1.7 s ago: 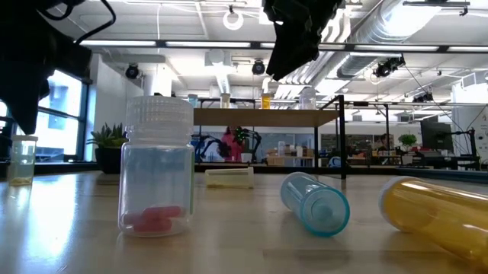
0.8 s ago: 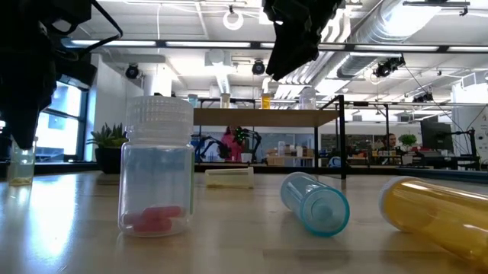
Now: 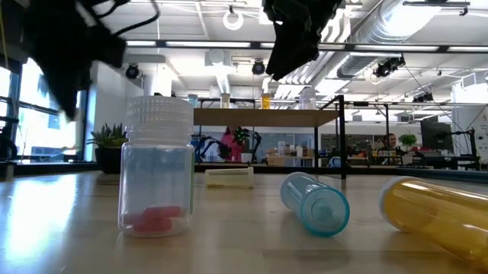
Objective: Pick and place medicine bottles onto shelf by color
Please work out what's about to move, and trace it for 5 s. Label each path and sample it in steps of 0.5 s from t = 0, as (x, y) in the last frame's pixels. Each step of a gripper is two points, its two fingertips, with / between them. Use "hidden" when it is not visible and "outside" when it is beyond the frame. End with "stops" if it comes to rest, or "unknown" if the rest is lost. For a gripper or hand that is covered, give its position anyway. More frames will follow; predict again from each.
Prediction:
pale yellow pill vial: (72, 131) (181, 63) (199, 73) (215, 87) (220, 98) stops
robot's left gripper: (75, 119)/(74, 115) (179, 57)/(181, 52) (196, 69)/(198, 67) (214, 82)/(217, 80) (218, 92)/(221, 90) (221, 91)/(224, 89) (219, 91)/(222, 90) (220, 95)/(223, 93) (220, 97)/(223, 95) (220, 99)/(224, 96) (222, 95)/(226, 92)
robot's right gripper: (269, 74)/(275, 79) (272, 77)/(278, 81) (277, 79)/(283, 84) (301, 92)/(307, 94) stops

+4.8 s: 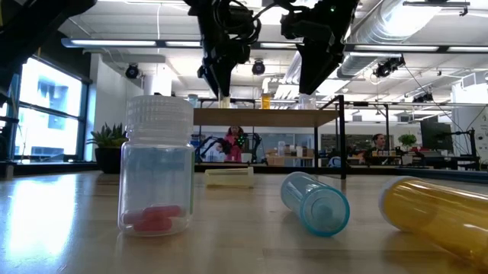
robot's left gripper: (220, 99)/(225, 96) (220, 78)/(224, 74) (211, 56)/(214, 50) (193, 63)/(194, 55) (177, 84)/(174, 76) (153, 92)/(144, 80) (121, 91)/(106, 75) (110, 90)/(93, 72) stops
robot's right gripper: (302, 92)/(308, 94) (302, 92)/(308, 94) (304, 91)/(309, 94) (299, 82)/(305, 88) (291, 66)/(291, 74) (285, 80)/(281, 88) (246, 31)/(231, 50) (209, 14)/(186, 42) (165, 37)/(147, 64) (162, 87)/(145, 104) (154, 116)/(138, 127)

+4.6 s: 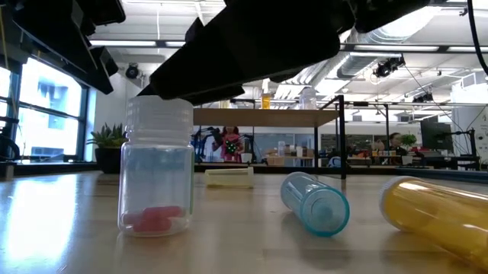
clear bottle with red pills: (156, 166) (158, 166) (167, 106) (191, 67) (238, 59) (285, 51) (321, 59) (319, 93) (315, 95) stops
robot's left gripper: (109, 91)/(93, 72) (109, 91)/(93, 73) (109, 91)/(93, 72) (117, 90)/(103, 74) stops
robot's right gripper: (163, 89)/(145, 106) (153, 115)/(138, 127) (149, 109)/(142, 117) (181, 4)/(179, 14) outside (283, 9)/(288, 10) (311, 51)/(318, 50) (310, 86)/(317, 85) (306, 90)/(314, 91) stops

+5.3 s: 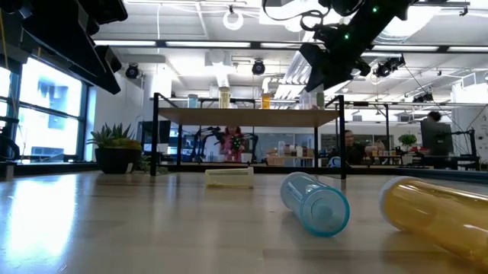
robot's left gripper: (117, 91)/(102, 75) (117, 91)/(102, 75) (116, 91)/(102, 76) (116, 91)/(102, 76) (115, 91)/(101, 74) (141, 62)/(125, 40) (185, 77)/(177, 63) (216, 119)/(213, 114) (234, 155)/(234, 154) (220, 181)/(219, 186) (217, 185)/(216, 187)
robot's right gripper: (307, 91)/(317, 92) (306, 91)/(319, 92) (304, 68)/(317, 73) (331, 58)/(342, 66) (369, 26)/(376, 45) (343, 28)/(353, 46) (338, 26)/(349, 42) stops

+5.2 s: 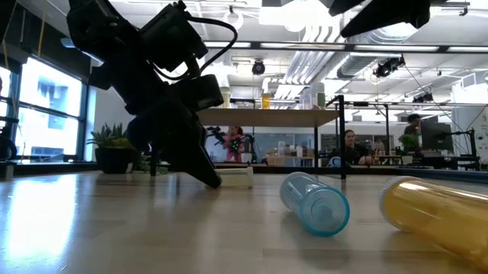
pale yellow pill vial: (230, 178) (266, 122) (276, 44) hidden hidden hidden hidden hidden hidden hidden hidden
robot's left gripper: (217, 185)/(215, 187) (254, 141)/(251, 138) (287, 48)/(284, 37) outside outside outside outside outside outside outside outside
robot's right gripper: (331, 16)/(341, 35) outside/(325, 17) outside outside outside outside outside outside outside outside outside

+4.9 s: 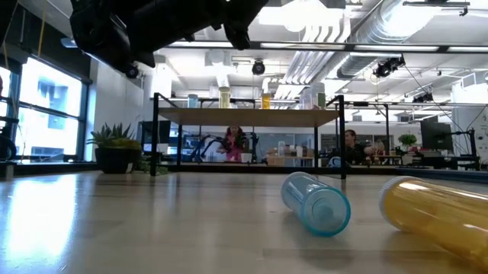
pale yellow pill vial: hidden (274, 0) (262, 22) (256, 35) (249, 32) (235, 36) (225, 64) (223, 84) (224, 90) (224, 93) (224, 95)
robot's left gripper: outside (267, 11)/outside (229, 37)/(223, 21) (183, 42)/(171, 24) (164, 58)/(155, 43) (163, 56)/(153, 41) (161, 62)/(151, 47) stops
robot's right gripper: outside outside (256, 9)/(261, 14) (250, 26)/(255, 31) (248, 20)/(253, 25) (234, 20)/(239, 25) (217, 57)/(223, 60) (217, 78)/(222, 81) (216, 88)/(221, 90) stops

